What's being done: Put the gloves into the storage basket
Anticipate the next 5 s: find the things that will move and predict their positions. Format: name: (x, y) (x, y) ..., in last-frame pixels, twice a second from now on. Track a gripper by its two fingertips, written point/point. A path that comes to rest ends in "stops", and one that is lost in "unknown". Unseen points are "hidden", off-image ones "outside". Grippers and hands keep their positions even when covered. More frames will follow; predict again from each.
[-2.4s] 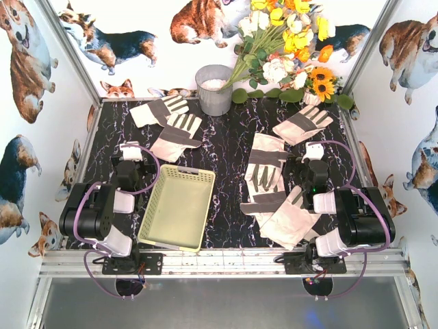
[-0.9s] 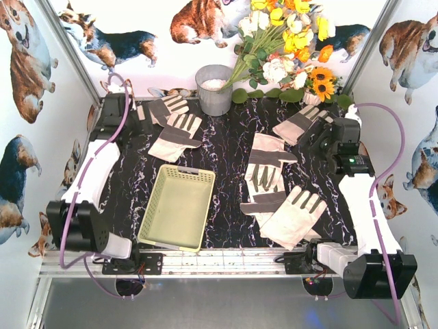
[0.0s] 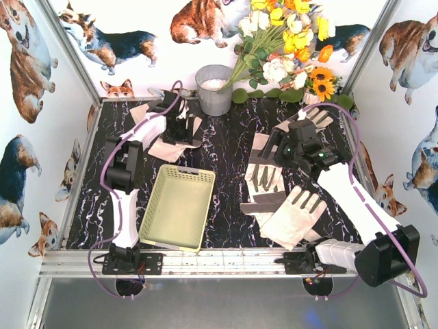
white and grey work glove: (176, 138) (181, 139) (194, 144) (198, 146) (198, 146) (198, 146) (201, 146) (206, 148) stops
robot's left gripper: (178, 145)/(192, 144) (187, 149)/(197, 147) (210, 156)/(221, 153) (181, 137)/(193, 131) (174, 143)/(183, 138) (177, 140)/(180, 139) (186, 133)/(188, 133) (196, 133)/(198, 133) (182, 123)/(197, 121) (162, 131)/(180, 129) (158, 137)/(177, 134)
robot's right gripper: (260, 154)/(277, 162) (261, 152)/(278, 161) (261, 153)/(278, 162) (247, 155)/(263, 163) (232, 149)/(246, 156) (233, 148)/(247, 153) (237, 152)/(251, 157) (242, 152)/(257, 158) (262, 151)/(279, 160) (280, 168)/(291, 182) (284, 159)/(292, 172)

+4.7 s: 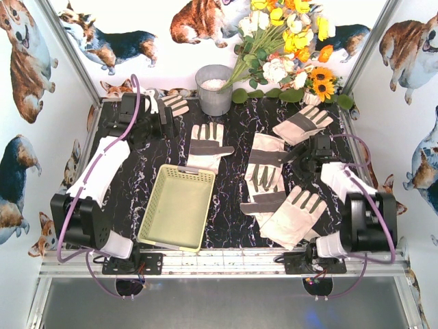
white and grey work glove: (266, 161) (266, 161) (267, 162) (265, 159) (251, 150) (233, 141) (228, 137) (218, 133) (213, 145) (218, 157) (222, 161)
robot's left gripper: (160, 135)/(178, 133) (158, 139)/(177, 137) (156, 140)/(175, 137) (174, 119)/(193, 121) (215, 122)/(236, 130) (229, 132)/(250, 142) (234, 141)/(237, 143) (220, 137)/(220, 137) (210, 151)/(210, 151) (215, 160)/(215, 160) (219, 163)/(219, 163)
robot's right gripper: (282, 162)/(292, 176) (282, 152)/(291, 165) (282, 156)/(282, 156) (282, 146)/(282, 146) (262, 136)/(262, 136) (248, 128)/(248, 129) (246, 127)/(246, 127) (249, 119)/(259, 136) (245, 150)/(261, 143) (231, 150)/(240, 135) (222, 154)/(225, 148)

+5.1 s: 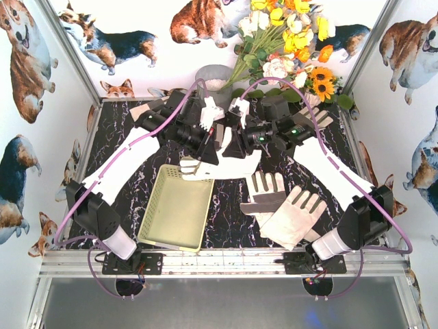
white and grey work glove: (222, 161) (227, 149) (225, 111) (214, 90) (209, 101) (206, 119) (204, 132) (204, 136) (205, 140) (205, 143) (205, 145)
robot's left gripper: (219, 163)/(219, 163) (196, 134)/(211, 134) (186, 116)/(195, 107) (203, 105)/(204, 98) (200, 103)/(200, 103) (198, 120)/(198, 120) (198, 135)/(198, 135) (199, 136)/(199, 136) (198, 139)/(198, 139) (197, 145)/(197, 145) (195, 149)/(196, 149)
robot's right gripper: (222, 153)/(224, 149) (228, 141)/(229, 141) (233, 105)/(234, 105) (226, 85)/(226, 85) (223, 94)/(223, 94) (218, 119)/(218, 119) (215, 134)/(215, 134) (215, 136)/(215, 136) (214, 139)/(215, 139) (214, 144)/(215, 144) (215, 148)/(216, 148)

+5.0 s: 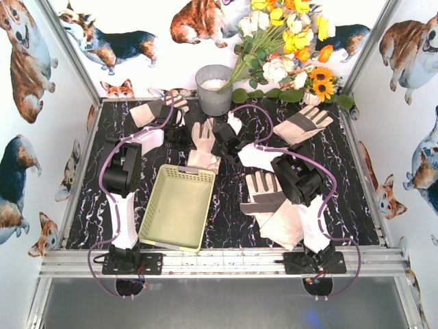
robot's left gripper: (195, 149)/(196, 149) (194, 149)/(194, 149) (191, 147)/(191, 147) (189, 146)/(189, 146) (185, 142)/(188, 142) (197, 147)/(198, 147) stops
robot's right gripper: (215, 148)/(216, 148) (216, 150)/(216, 150) (213, 148)/(213, 148) (211, 147)/(211, 147) (212, 150)/(212, 150) (211, 149)/(214, 150) (224, 139)/(236, 142) (213, 130)/(224, 132) (214, 131)/(220, 132) (216, 130)/(216, 130) (218, 131)/(221, 132)

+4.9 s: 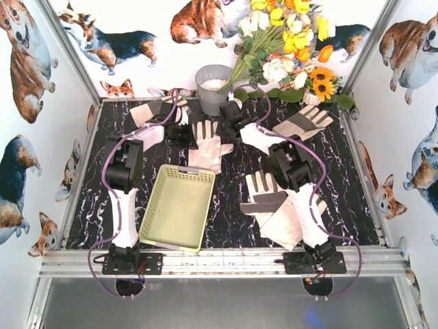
white and grey work glove: (207, 149) (207, 149) (207, 149) (207, 149) (206, 149) (205, 148) (204, 148) (203, 148) (209, 146) (214, 137) (207, 124)
white and grey work glove: (207, 147) (207, 147) (206, 147) (206, 147) (206, 147) (204, 146) (203, 146) (202, 147) (207, 145) (213, 136) (206, 123)
robot's left gripper: (197, 149)/(198, 149) (198, 146)/(201, 145) (186, 139)/(194, 136) (184, 141)/(190, 138) (186, 146)/(189, 144) (188, 148)/(188, 147) (188, 148)/(189, 148) (188, 148)/(189, 148) (182, 143)/(193, 137) (187, 129)/(197, 120) (192, 124)/(197, 112)
robot's right gripper: (219, 131)/(219, 131) (223, 128)/(232, 131) (227, 138)/(237, 143) (223, 144)/(232, 152) (221, 145)/(230, 153) (218, 145)/(225, 152) (211, 146)/(217, 152) (211, 153)/(211, 153) (216, 145)/(216, 146) (216, 134)/(217, 134) (209, 118)/(209, 119)

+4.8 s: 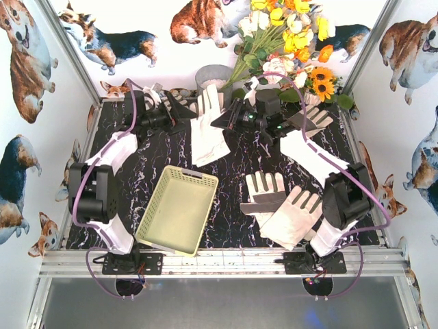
white and grey work glove: (209, 127) (202, 116) (197, 112) (194, 130) (183, 166) (178, 194) (178, 208) (187, 202) (193, 197) (192, 201) (188, 201)
white and grey work glove: (208, 127) (201, 116) (196, 111) (194, 129) (183, 165) (177, 194) (178, 207) (186, 201) (192, 197) (192, 201) (188, 200)
pale green storage basket: (177, 210) (177, 210) (177, 210) (177, 210) (177, 210) (175, 213) (175, 214) (185, 200) (193, 191) stops
robot's left gripper: (190, 126)/(197, 115) (194, 121)/(194, 110) (192, 111)/(190, 107) (192, 121)/(192, 121) (182, 165)/(182, 165) (179, 194)/(179, 194) (180, 204)/(180, 204) (188, 198)/(188, 198) (189, 193)/(189, 193) (179, 178)/(189, 177) (160, 171)/(175, 167)
robot's right gripper: (212, 124)/(213, 124) (205, 113)/(205, 113) (207, 111)/(207, 111) (207, 124)/(207, 124) (193, 171)/(194, 172) (189, 200)/(190, 201) (189, 214)/(190, 215) (200, 206)/(201, 206) (201, 200)/(202, 201) (207, 207)/(208, 207) (201, 203)/(202, 203)

